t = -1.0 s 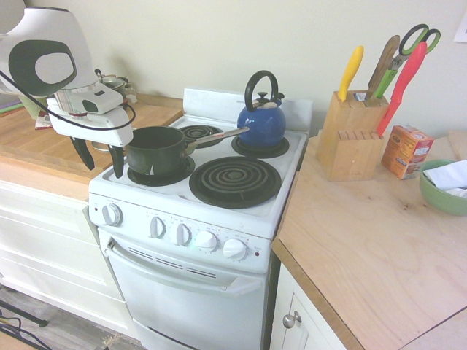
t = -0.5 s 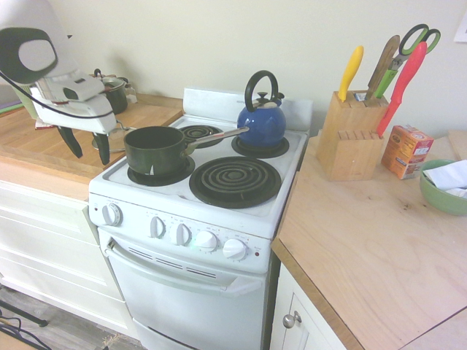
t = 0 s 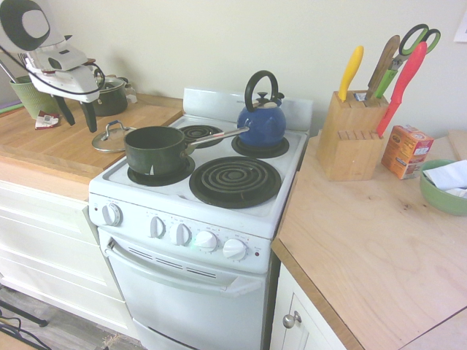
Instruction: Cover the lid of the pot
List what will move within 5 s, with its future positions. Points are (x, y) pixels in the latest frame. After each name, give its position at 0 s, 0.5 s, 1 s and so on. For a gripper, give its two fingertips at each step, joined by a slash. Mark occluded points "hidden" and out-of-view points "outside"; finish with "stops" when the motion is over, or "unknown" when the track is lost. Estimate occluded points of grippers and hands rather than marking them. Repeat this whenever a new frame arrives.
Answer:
glass pot lid: (117, 139) (117, 139) (117, 139) (118, 139) (118, 139) (119, 140) (123, 141) (121, 126) (119, 111) (118, 99) (135, 113)
gripper: (92, 132)/(71, 126) (113, 119)/(99, 113) (124, 126)/(112, 121) (124, 135)/(113, 130) (124, 135)/(113, 130) (122, 135)/(115, 132) (124, 134)/(122, 133) (124, 133)/(124, 133) (110, 106)/(110, 106) (119, 87)/(119, 87) (147, 110)/(147, 110)

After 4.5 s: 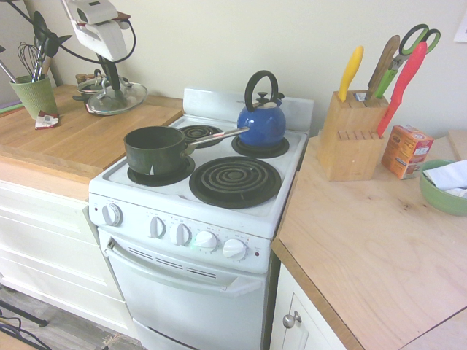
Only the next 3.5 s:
glass pot lid: (117, 98) (134, 112) (152, 127) (152, 132) stops
gripper: (118, 87)/(118, 87) (145, 109)/(145, 109) (156, 119)/(156, 119) (148, 120)/(148, 120) (148, 129)/(148, 129) (149, 128)/(149, 128) (151, 130)/(148, 129) (155, 131)/(146, 126)

